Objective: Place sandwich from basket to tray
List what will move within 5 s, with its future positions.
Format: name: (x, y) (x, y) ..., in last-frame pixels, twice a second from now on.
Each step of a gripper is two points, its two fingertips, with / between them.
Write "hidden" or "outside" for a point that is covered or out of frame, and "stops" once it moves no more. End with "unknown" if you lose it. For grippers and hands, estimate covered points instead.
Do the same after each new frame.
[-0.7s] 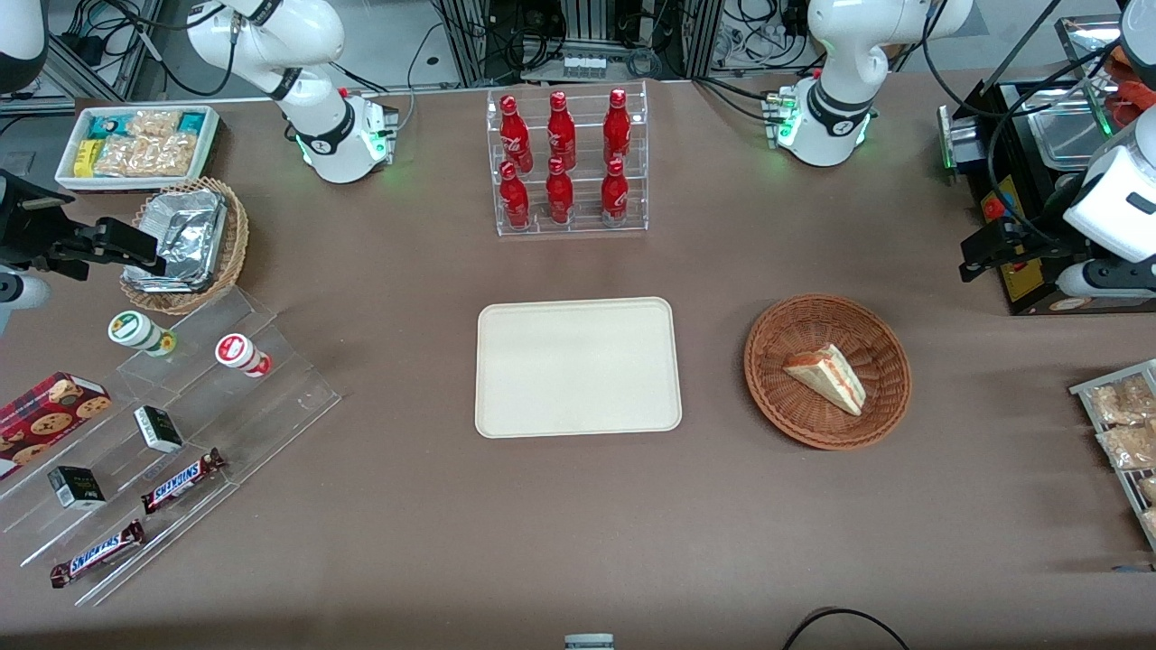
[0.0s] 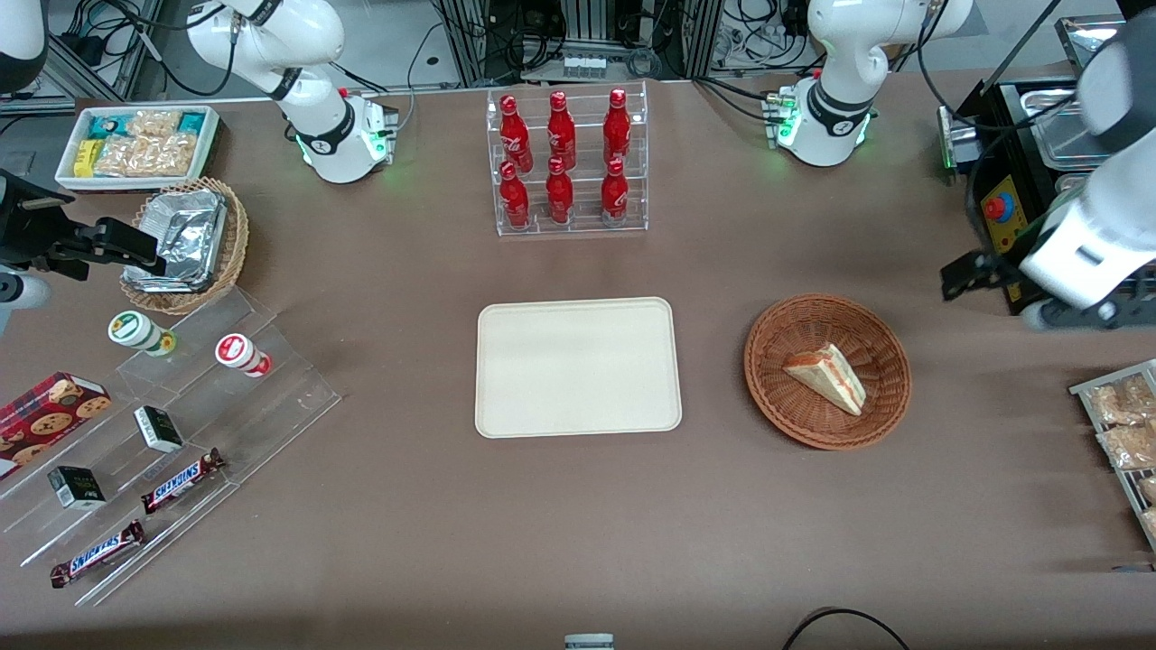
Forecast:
triangular sandwich: (827, 376) (827, 376) (827, 376) (827, 376) (832, 379) (836, 383) (802, 381) (679, 376) (619, 367) (594, 361) (586, 355)
gripper: (946, 295)/(1017, 292) (873, 356)/(922, 332) (818, 369)/(849, 334) (810, 375)/(839, 341) (814, 376)/(834, 351) (833, 371)/(842, 360) (788, 361)/(796, 355) (662, 349)/(670, 346) (606, 341)/(615, 339) (588, 341)/(596, 340) (580, 337)/(592, 337)

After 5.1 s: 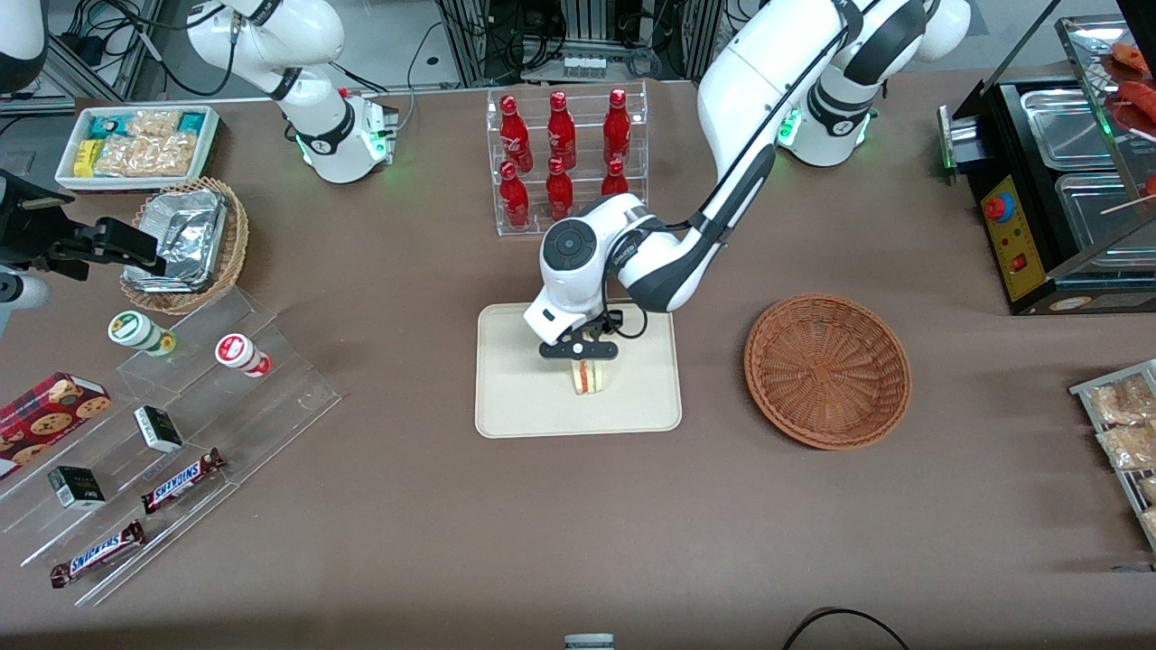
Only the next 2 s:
gripper: (576, 337)/(594, 337) (569, 343)/(620, 338) (675, 357)/(733, 338) (806, 328)/(870, 309) (892, 286)/(964, 280)

